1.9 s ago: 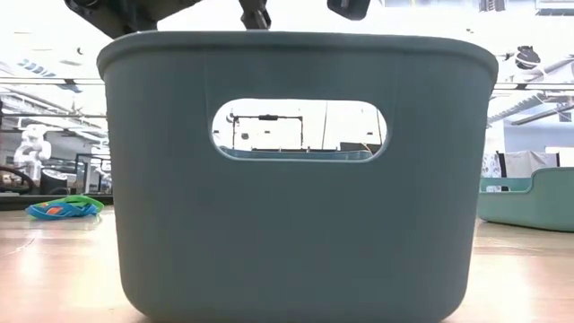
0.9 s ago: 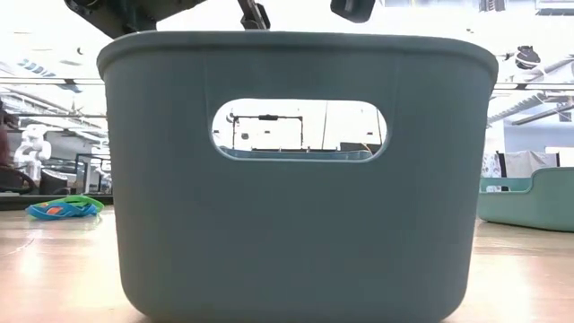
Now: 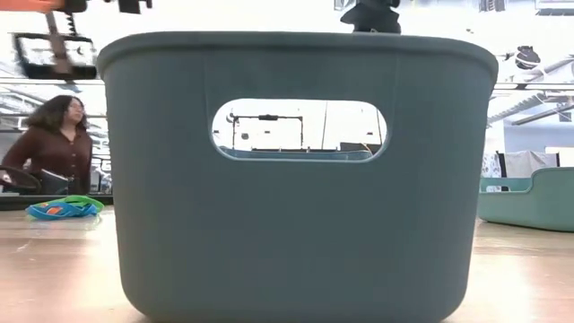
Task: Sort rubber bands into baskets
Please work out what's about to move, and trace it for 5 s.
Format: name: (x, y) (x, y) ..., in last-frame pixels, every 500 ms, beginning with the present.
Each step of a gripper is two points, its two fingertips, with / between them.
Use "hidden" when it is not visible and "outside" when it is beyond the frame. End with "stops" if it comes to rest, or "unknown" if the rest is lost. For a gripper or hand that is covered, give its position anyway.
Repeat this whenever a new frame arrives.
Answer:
left gripper: (59, 74)/(70, 74) outside outside outside (184, 117)/(206, 117) (269, 193)/(305, 193) (264, 193)/(294, 193) (259, 193)/(283, 193) (243, 182)/(261, 182) (179, 128)/(197, 126) (116, 74)/(134, 70)
right gripper: (341, 20)/(354, 49) (328, 13)/(336, 40) (315, 7)/(322, 36) (330, 45)/(344, 63) (363, 112)/(390, 112) (381, 117)/(408, 117) (383, 115)/(410, 115) (384, 113)/(411, 113) (384, 111)/(411, 111) (377, 105)/(404, 105) (369, 100)/(396, 100)

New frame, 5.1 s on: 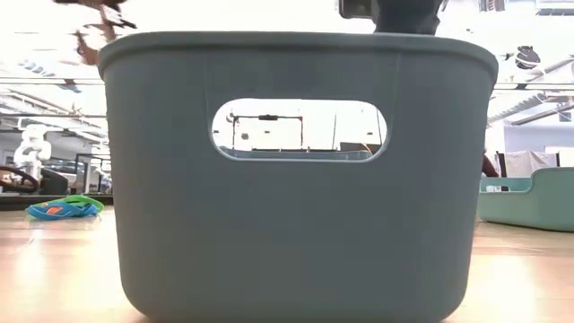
left gripper: (103, 63)/(121, 58) outside outside outside outside outside (166, 153)/(193, 153) (174, 187)/(201, 187) (175, 202)/(198, 202) (181, 205)/(194, 205) (193, 196)/(202, 196)
right gripper: (368, 99)/(395, 99) (308, 58)/(346, 76) (299, 51)/(339, 72) (302, 52)/(342, 72) (305, 54)/(345, 72) (305, 54)/(345, 72) (308, 57)/(348, 75) (306, 51)/(364, 69) stops

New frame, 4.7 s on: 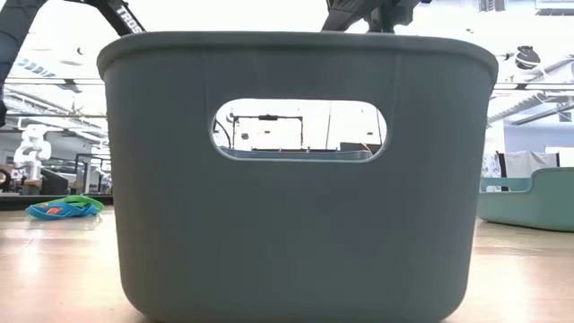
orange rubber band: hidden hidden hidden hidden hidden (94, 116) (5, 11) hidden hidden hidden hidden
left gripper: (184, 205)/(193, 205) (189, 189)/(198, 189) (176, 167)/(185, 167) (174, 159)/(183, 159) (176, 169)/(185, 169) (112, 119)/(121, 119) (38, 50)/(47, 50) outside outside outside (76, 63)/(94, 56)
right gripper: (307, 49)/(368, 67) (306, 48)/(366, 66) (303, 45)/(359, 63) (303, 45)/(359, 63) (303, 45)/(359, 63) (305, 47)/(358, 63) (302, 48)/(346, 62) (277, 34)/(313, 52) (272, 29)/(304, 46) (275, 30)/(304, 45) (301, 51)/(328, 65)

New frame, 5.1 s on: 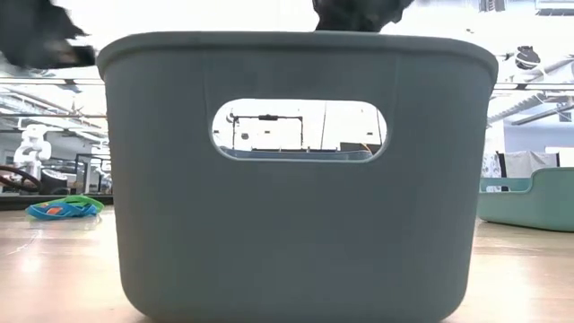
left gripper: (76, 63)/(94, 56) (158, 104)/(184, 103) (175, 112)/(202, 112) (170, 110)/(196, 110) (174, 79)/(195, 76) (198, 38)/(210, 31) (212, 42)/(223, 35) (217, 43)/(228, 36) (219, 43)/(230, 36) (222, 45)/(241, 34) (229, 51)/(265, 29)
right gripper: (309, 58)/(336, 72) (339, 167)/(366, 169) (348, 197)/(365, 197) (355, 198)/(364, 198) (365, 155)/(374, 155) (357, 87)/(365, 89) (330, 59)/(337, 63) (325, 54)/(332, 58) stops

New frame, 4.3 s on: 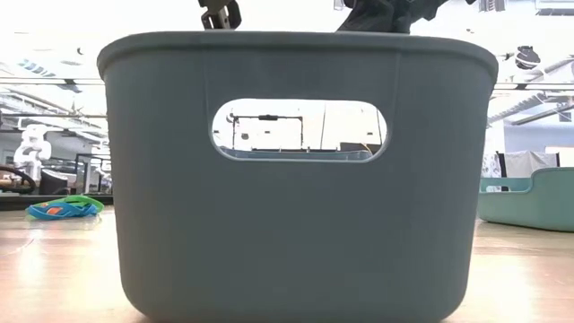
left gripper: (220, 43)/(231, 36) (226, 48)/(256, 31) (233, 54)/(280, 26) (243, 57)/(284, 31) (260, 54)/(309, 25) (271, 51)/(321, 11) (280, 48)/(329, 6) (290, 39)/(329, 14) (302, 32)/(326, 20) (307, 33)/(320, 27) (251, 43)/(265, 40)
right gripper: (325, 54)/(332, 58) (325, 54)/(332, 58) (325, 54)/(332, 58) (322, 51)/(329, 55) (321, 49)/(328, 54) (318, 41)/(324, 45) (318, 32)/(323, 36) (325, 28)/(330, 33) (330, 29)/(337, 37) (331, 25)/(340, 39) (333, 20)/(343, 38)

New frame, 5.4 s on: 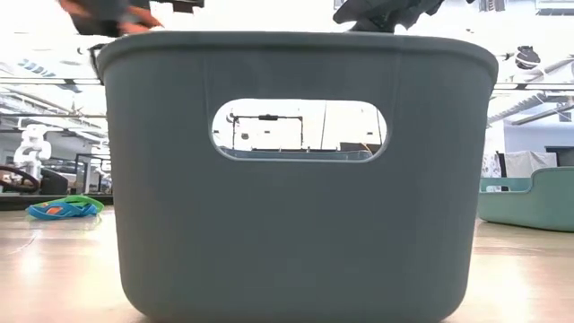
left gripper: (108, 31)/(118, 29) outside outside outside outside outside outside outside (157, 58)/(170, 43) (164, 49)/(175, 34) (172, 40)/(179, 25)
right gripper: (333, 19)/(343, 38) (330, 24)/(339, 38) (329, 27)/(336, 38) (329, 27)/(336, 38) (329, 27)/(337, 38) (331, 29)/(338, 39) (352, 85)/(364, 92) (373, 141)/(391, 145) (395, 197)/(417, 197) (393, 187)/(413, 187) (392, 176)/(408, 176)

